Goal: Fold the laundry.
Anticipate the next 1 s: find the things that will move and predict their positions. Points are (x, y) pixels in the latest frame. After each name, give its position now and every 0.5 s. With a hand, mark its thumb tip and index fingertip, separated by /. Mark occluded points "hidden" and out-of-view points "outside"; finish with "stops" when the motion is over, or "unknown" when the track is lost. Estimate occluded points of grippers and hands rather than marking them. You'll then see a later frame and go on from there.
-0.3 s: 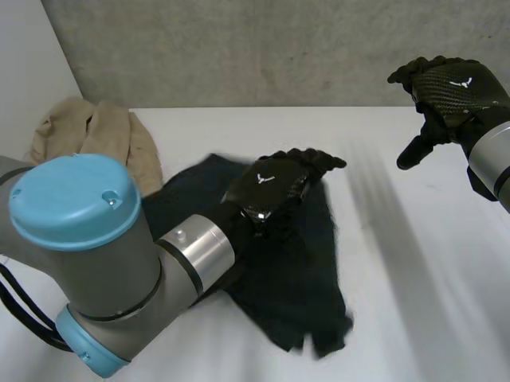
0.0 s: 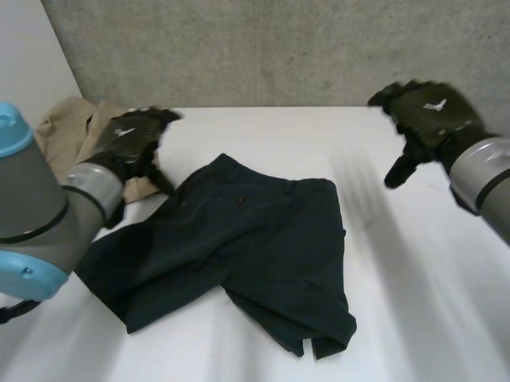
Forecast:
left robot hand: (175, 194)/(181, 116) (124, 253)/(132, 201) (121, 220)/(127, 200)
right robot hand: (387, 185)/(369, 103) (288, 221)/(287, 196) (297, 213)/(293, 201)

